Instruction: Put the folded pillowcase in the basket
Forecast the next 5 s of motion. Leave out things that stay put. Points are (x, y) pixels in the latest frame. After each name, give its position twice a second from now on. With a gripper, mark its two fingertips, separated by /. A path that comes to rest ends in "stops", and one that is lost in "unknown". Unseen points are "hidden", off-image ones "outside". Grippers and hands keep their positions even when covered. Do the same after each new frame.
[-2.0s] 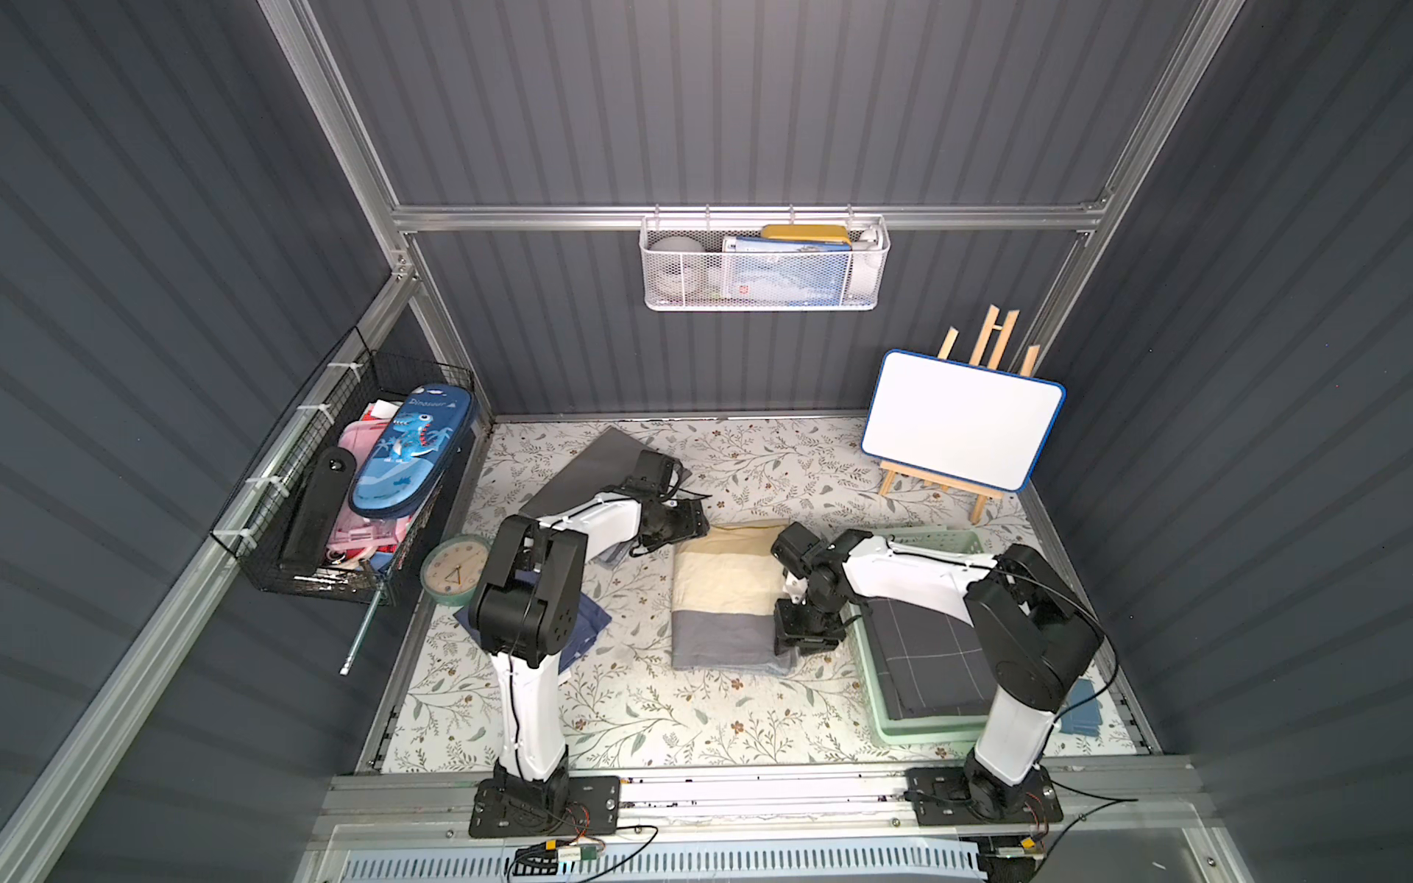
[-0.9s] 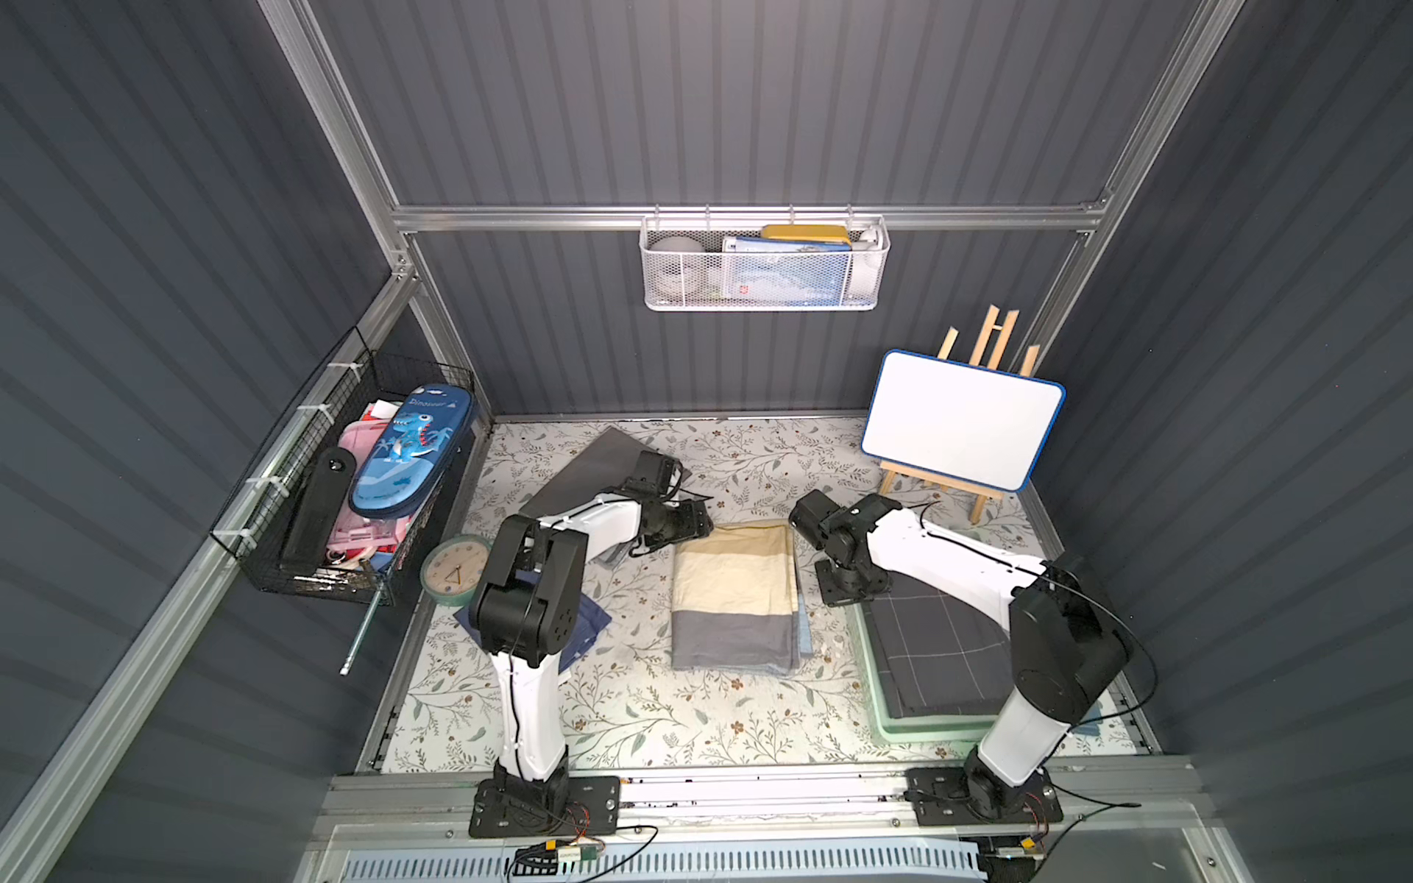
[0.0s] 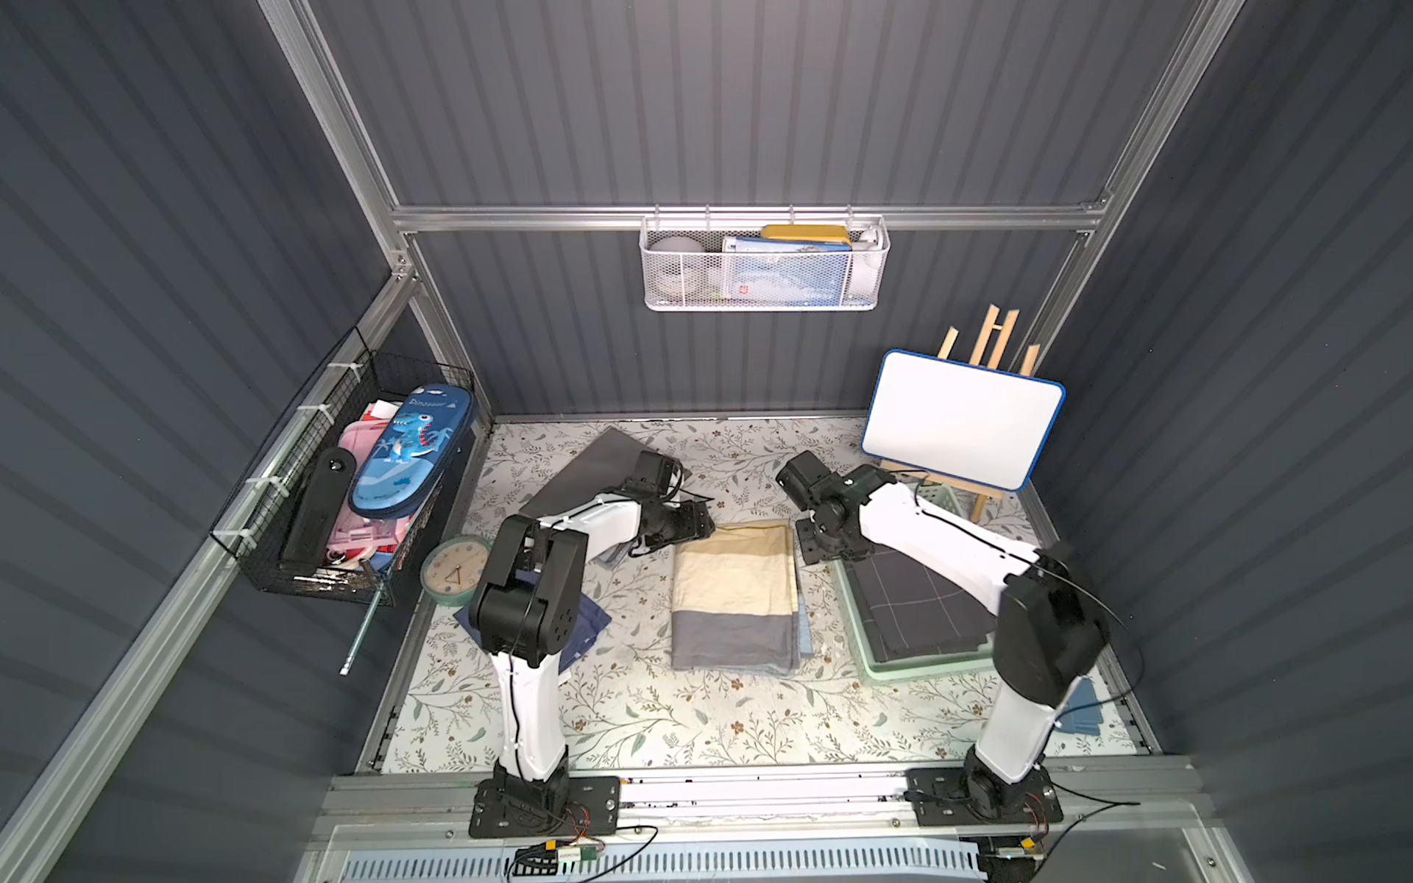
beige and grey pillowcase: (735, 596) (735, 596) (735, 596) (738, 589) (744, 578) (789, 553) (875, 539) (913, 561) (916, 568) (916, 577) (920, 585)
robot's left gripper: (681, 535)/(713, 529) (681, 534)/(708, 529) (682, 534)/(708, 529) (690, 536)/(704, 533) (696, 527)/(697, 527) (729, 471)/(730, 471) (829, 474)/(830, 474) (864, 497)/(864, 497) (858, 509)/(859, 509) (854, 518)/(855, 518) (850, 488)/(873, 490)
robot's right gripper: (814, 551)/(842, 544) (786, 631)/(821, 627) (769, 647)/(807, 646) (768, 658)/(779, 658) (776, 647)/(778, 647) (825, 583)/(827, 583) (936, 567)/(938, 568) (972, 582)/(975, 583) (971, 584)/(974, 585) (969, 590)/(972, 591) (969, 582)/(1003, 592)

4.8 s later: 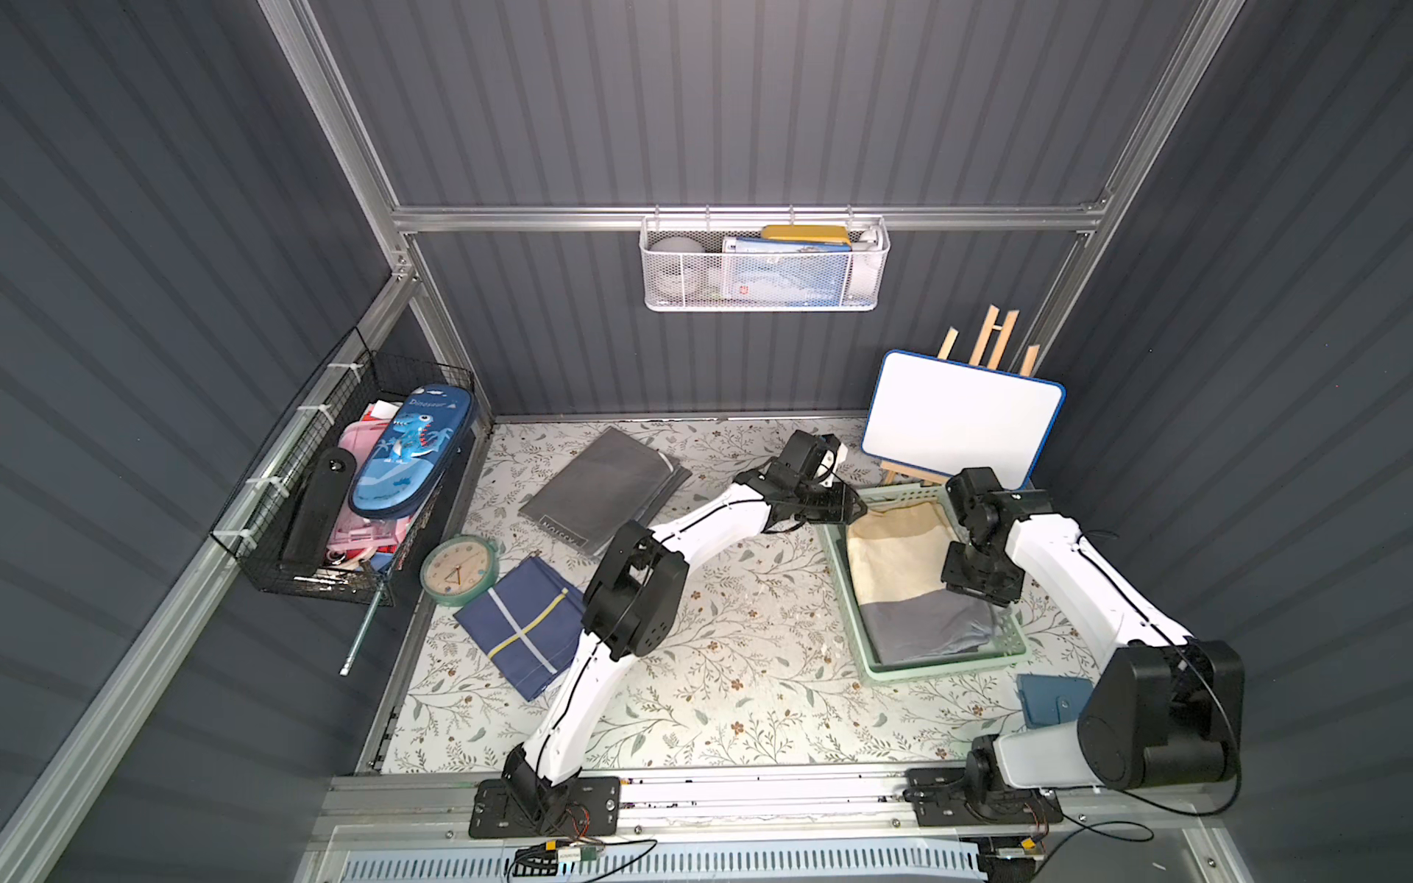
plain grey pillowcase: (605, 490) (605, 490) (605, 490) (605, 490) (676, 534) (704, 558) stops
robot's left gripper: (848, 509)/(864, 510) (826, 479)/(859, 481) (607, 484)/(641, 472) (608, 513)/(640, 502) (703, 536)/(732, 527) (748, 586)/(778, 568) (702, 479)/(733, 461) (676, 432)/(719, 421) (630, 479)/(662, 468) (647, 496)/(670, 490) (658, 505)/(666, 503)
robot's right gripper: (963, 591)/(987, 598) (967, 561)/(994, 571) (889, 559)/(913, 566) (877, 562)/(899, 569) (880, 561)/(902, 568) (879, 566)/(902, 572) (867, 568)/(895, 568) (842, 543)/(867, 544) (756, 612)/(790, 608) (747, 622)/(783, 618) (737, 606)/(773, 604)

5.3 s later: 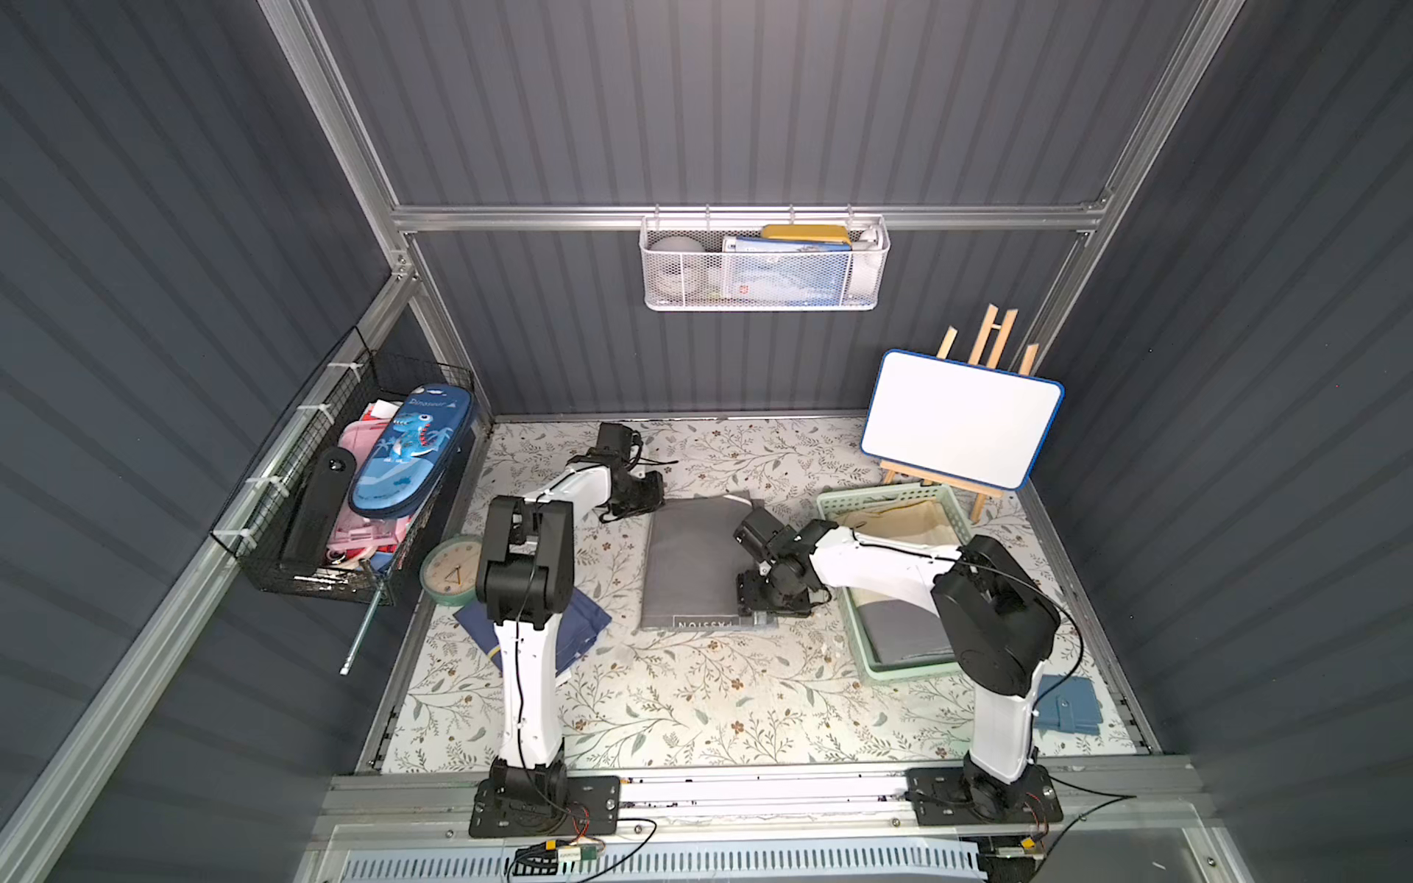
plain grey pillowcase: (706, 563) (708, 561) (754, 535) (830, 493) (911, 550) (923, 572) stops
robot's left gripper: (662, 504)/(662, 504) (663, 501)/(663, 501) (665, 479)/(666, 478) (755, 422)/(756, 422) (845, 485)/(846, 485) (854, 507)/(855, 507) (850, 515)/(857, 515) (832, 499)/(875, 502) (678, 519)/(722, 496) (601, 621)/(629, 572) (565, 640)/(584, 589)
robot's right gripper: (742, 611)/(779, 609) (749, 616)/(761, 617) (762, 588)/(764, 588) (879, 538)/(881, 538) (965, 582)/(967, 583) (984, 598)/(986, 599) (975, 601)/(992, 608) (980, 582)/(1012, 596) (936, 577)/(962, 588) (910, 565)/(935, 574) (909, 567)/(933, 575)

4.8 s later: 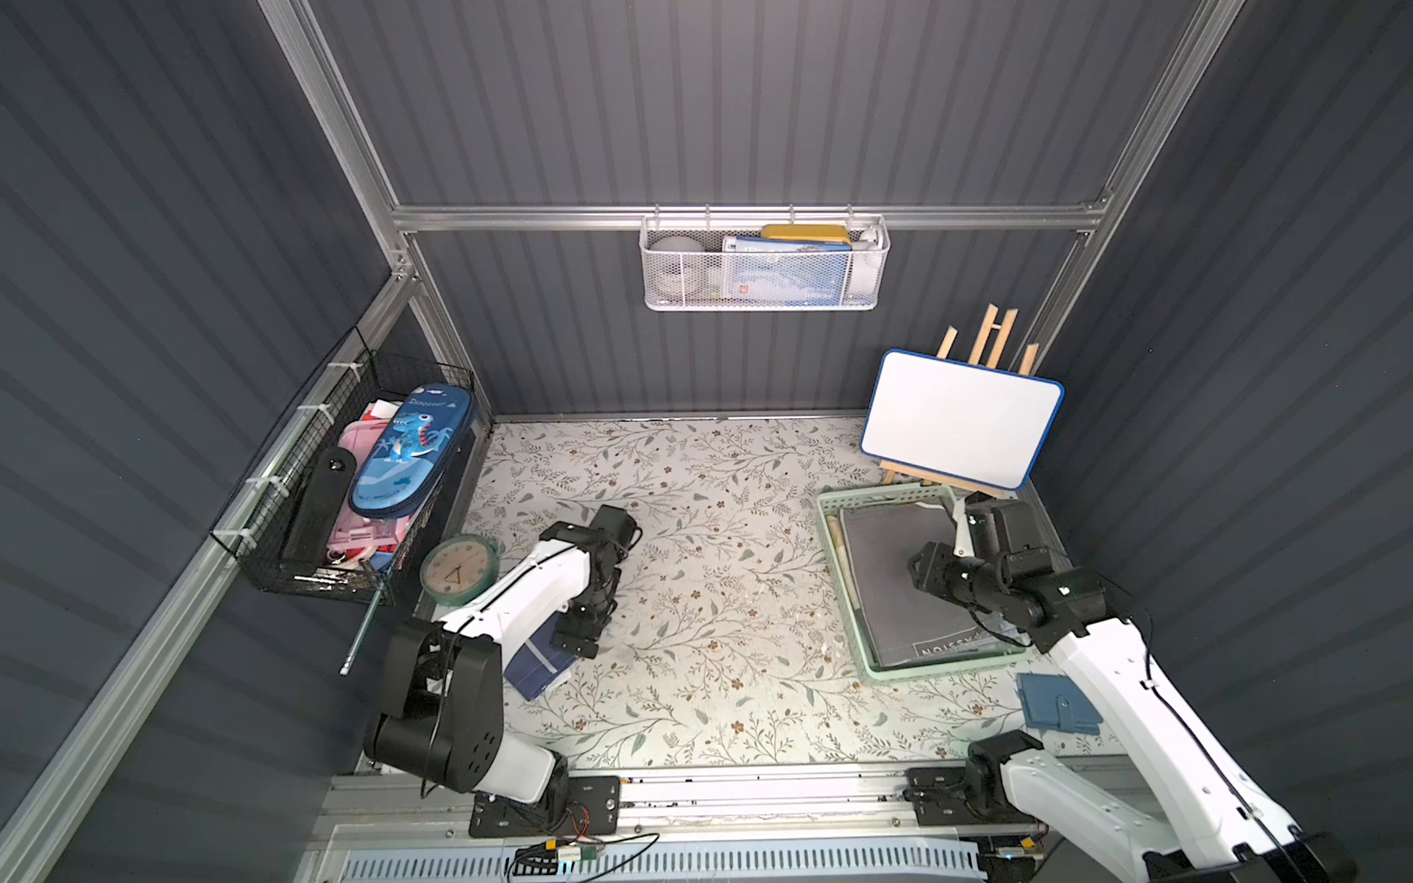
navy striped pillowcase: (532, 625) (536, 624) (592, 607) (698, 609) (711, 623) stops
robot's left gripper: (574, 650)/(593, 597) (572, 632)/(596, 586) (631, 607)/(667, 572) (732, 621)/(778, 596) (745, 639)/(793, 614) (736, 611)/(785, 590) (659, 570)/(701, 538) (624, 591)/(658, 561) (635, 593)/(668, 566) (644, 585)/(664, 569) (654, 581)/(654, 580)
robot's right gripper: (910, 564)/(934, 572) (909, 570)/(934, 578) (911, 566)/(936, 574) (924, 566)/(950, 575) (915, 602)/(939, 615) (908, 579)/(931, 593) (840, 598)/(868, 603) (766, 618)/(802, 612) (751, 648)/(786, 642) (749, 643)/(772, 640) (756, 643)/(757, 643)

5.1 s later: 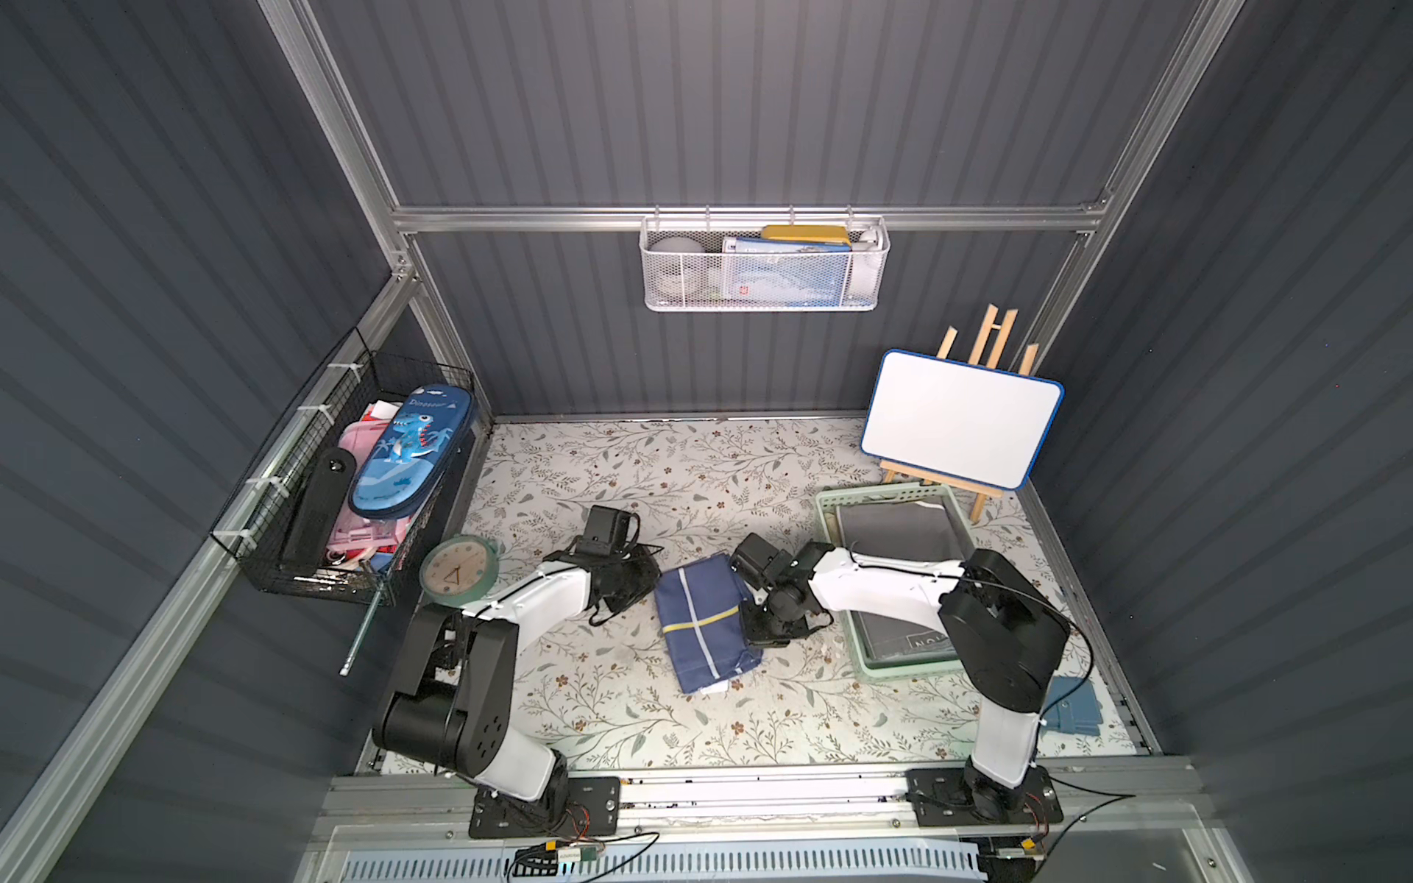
plain grey pillowcase: (916, 578) (916, 578) (916, 578) (916, 578) (916, 578) (916, 578) (914, 589) (867, 590) (787, 562) (757, 550) (757, 550)
navy striped pillowcase: (711, 623) (800, 566) (880, 530) (913, 567) (910, 576) (910, 576) (905, 585) (854, 586) (774, 562) (744, 547) (744, 547)
green plastic basket: (914, 578) (914, 578) (914, 578) (914, 578) (914, 578) (914, 578) (912, 589) (864, 590) (783, 562) (753, 547) (753, 547)
robot's left gripper: (654, 579)/(654, 579) (697, 480)/(698, 480) (843, 472)/(843, 472) (861, 513)/(862, 513) (844, 525)/(882, 513) (827, 517)/(873, 508) (841, 588)/(847, 588) (796, 580)/(798, 580) (708, 575)/(710, 574) (671, 555)/(686, 554) (612, 494)/(670, 482)
robot's right gripper: (755, 643)/(756, 643) (779, 585)/(780, 585) (938, 574)/(939, 574) (962, 602)/(963, 603) (953, 597)/(977, 606) (961, 573)/(988, 586) (959, 571)/(985, 584) (955, 567)/(981, 580) (952, 565)/(977, 578) (949, 566)/(976, 579) (933, 523)/(985, 551)

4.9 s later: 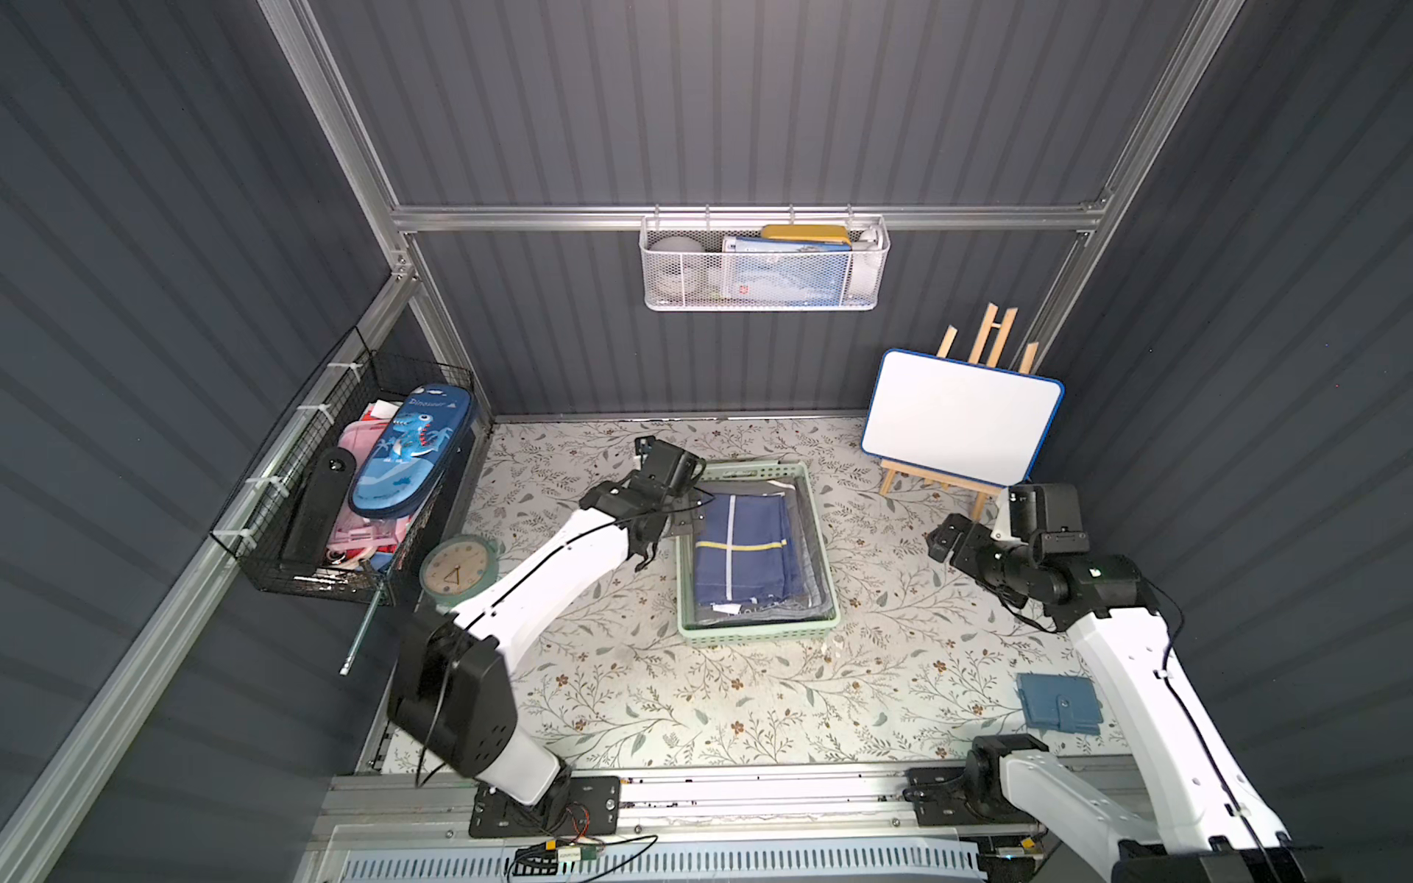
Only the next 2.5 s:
robot's left gripper: (632, 515)/(687, 508) (564, 488)/(627, 475) (522, 501)/(577, 483) (526, 456)/(578, 441) (523, 495)/(577, 483) (522, 485)/(577, 474)
robot's right gripper: (930, 539)/(982, 568) (937, 517)/(994, 532) (923, 537)/(976, 549) (912, 521)/(963, 528) stops

